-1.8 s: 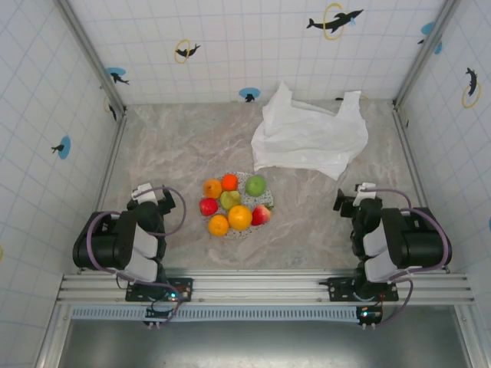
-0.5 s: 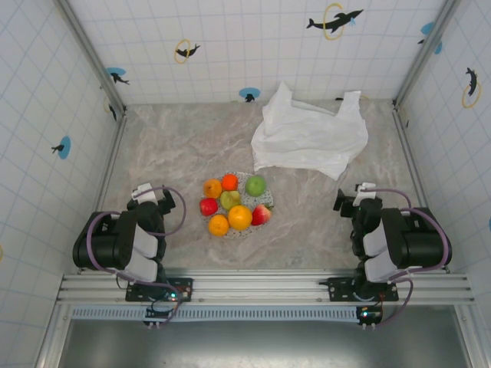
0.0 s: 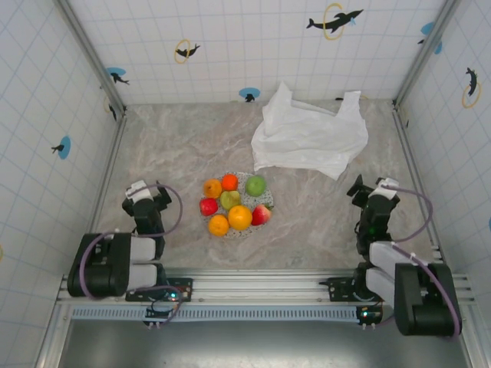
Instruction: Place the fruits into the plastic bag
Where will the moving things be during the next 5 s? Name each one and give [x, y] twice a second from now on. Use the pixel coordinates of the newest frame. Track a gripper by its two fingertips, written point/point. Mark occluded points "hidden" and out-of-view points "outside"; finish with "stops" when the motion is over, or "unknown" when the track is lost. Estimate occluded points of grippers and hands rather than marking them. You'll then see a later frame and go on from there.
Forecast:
white plastic bag: [309, 136] [309, 136] [323, 137] [336, 138] [350, 139] [353, 147] [357, 159] [357, 161] [357, 164] [356, 167] [344, 163]
robot's left gripper: [131, 193]/[157, 182] [158, 164]/[178, 152] [166, 176]/[187, 164] [167, 176]/[187, 166] [167, 179]/[188, 168] [168, 181]/[189, 170] [173, 182]/[193, 172] [174, 181]/[195, 171] [175, 181]/[196, 171] [175, 181]/[196, 171] [180, 181]/[201, 172]
robot's right gripper: [360, 175]/[386, 187] [337, 152]/[358, 162] [363, 166]/[366, 167] [374, 149]/[400, 155] [296, 146]/[317, 142] [292, 163]/[303, 161] [329, 174]/[347, 178] [345, 127]/[362, 140] [336, 129]/[350, 137] [345, 140]/[345, 140] [339, 131]/[339, 131]

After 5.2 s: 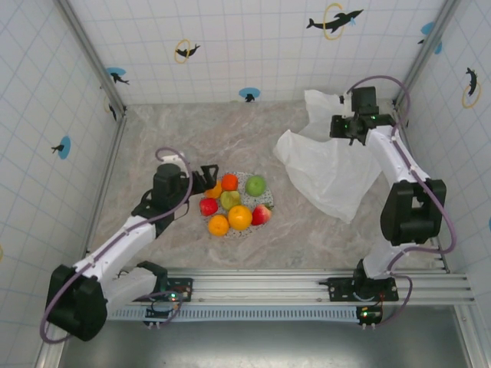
white plastic bag: [335, 159] [339, 166] [343, 172] [348, 179] [348, 179] [348, 179] [342, 174] [337, 171] [332, 172] [333, 175] [334, 180]
robot's left gripper: [195, 173]/[216, 167] [255, 168]/[274, 177] [285, 165]/[299, 177] [302, 183]/[302, 183] [304, 184]/[304, 184] [304, 189]/[304, 189] [303, 187]/[311, 196] [273, 166]/[291, 182] [249, 146]/[271, 159] [268, 133]/[287, 146] [287, 144]/[287, 144]
robot's right gripper: [336, 127]/[336, 127] [340, 136]/[340, 136] [340, 139]/[340, 139] [338, 152]/[340, 152] [322, 159]/[335, 158] [319, 172]/[331, 171] [328, 157]/[328, 157] [332, 150]/[332, 150] [332, 147]/[332, 147] [334, 148]/[334, 148] [331, 156]/[331, 156]

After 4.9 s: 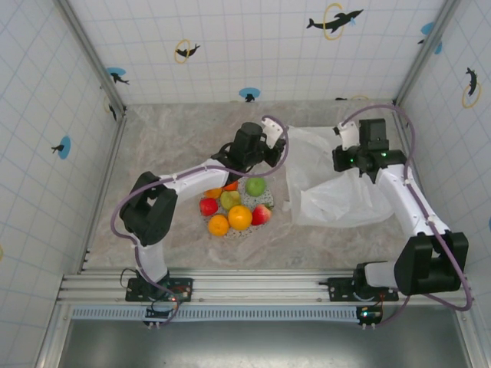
white plastic bag: [335, 179] [327, 181] [325, 181] [322, 182] [324, 176] [326, 171] [325, 171] [323, 173] stops
yellow-orange pear: [213, 189] [213, 189] hidden hidden hidden hidden hidden hidden [213, 189] [210, 184] [207, 178]
robot's left gripper: [286, 142]/[287, 142] [288, 143]/[288, 143] [288, 144]/[288, 144] [272, 153]/[275, 154] [255, 160]/[273, 166] [251, 169]/[268, 175] [221, 178]/[242, 182] [195, 184]/[217, 183] [197, 190]/[218, 188] [200, 191]/[220, 189] [202, 189]/[219, 187]
robot's right gripper: [333, 153]/[333, 153] [324, 161]/[335, 157] [321, 166]/[331, 162] [327, 159]/[327, 159] [327, 155]/[327, 155] [337, 146]/[337, 146] [334, 151]/[334, 151] [330, 152]/[330, 152] stops

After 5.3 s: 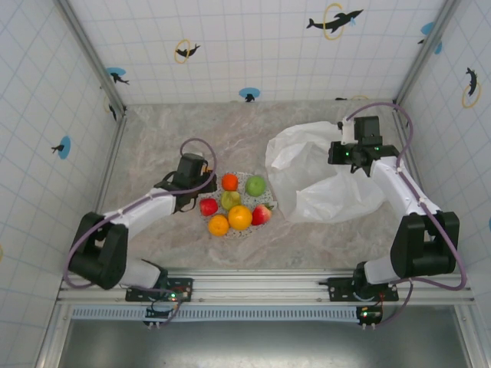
yellow-orange pear: [206, 175] [258, 176] [299, 173] [308, 173] stops
robot's left gripper: [199, 179]/[215, 177] [259, 180]/[273, 187] [293, 170]/[306, 180] [303, 171]/[315, 181] [307, 165]/[324, 176] [303, 160]/[320, 173] [291, 159]/[308, 171] [235, 177]/[256, 184] [190, 195]/[213, 192] [196, 204]/[217, 202] [198, 205]/[217, 203]
robot's right gripper: [329, 152]/[329, 152] [329, 153]/[329, 153] [326, 153]/[326, 153] [319, 153]/[319, 153] [320, 152]/[320, 152] [322, 156]/[322, 156] [323, 159]/[323, 159] stops

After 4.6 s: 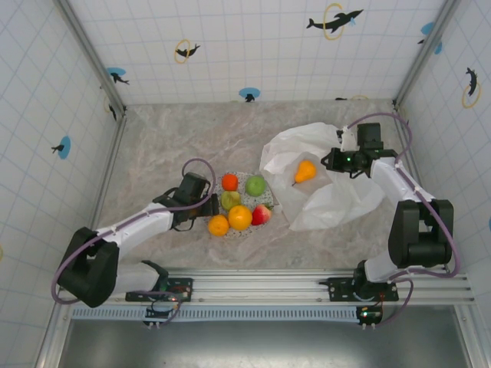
red apple: [209, 206] [209, 206] [211, 200] [244, 191] [295, 187] [310, 183] [320, 184] [320, 190] stops
robot's left gripper: [196, 205]/[217, 203] [199, 205]/[217, 203] [198, 202]/[214, 200] [241, 183]/[257, 187] [292, 182]/[306, 189] [306, 181]/[319, 188] [314, 179]/[331, 187] [305, 177]/[322, 187] [291, 173]/[308, 184] [233, 179]/[254, 185] [201, 209]/[224, 211]

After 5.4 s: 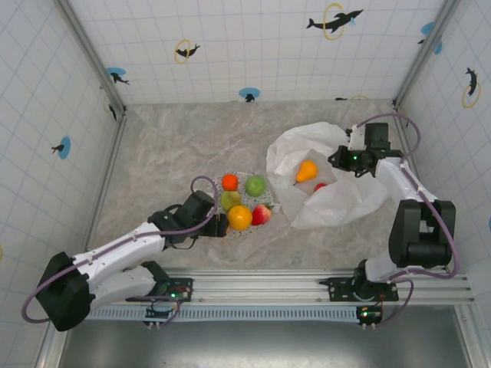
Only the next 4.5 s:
medium orange: [219, 225] [216, 220] [214, 217] [214, 216] [215, 216] hidden [272, 182] [296, 170] [315, 161] [319, 162]
robot's left gripper: [204, 221]/[227, 223] [201, 222]/[224, 224] [201, 220]/[224, 222] [203, 218]/[225, 219] [205, 216]/[222, 217] [211, 200]/[227, 201] [281, 185]/[295, 191] [304, 172]/[317, 179] [311, 161]/[324, 166] [317, 159]/[330, 165]

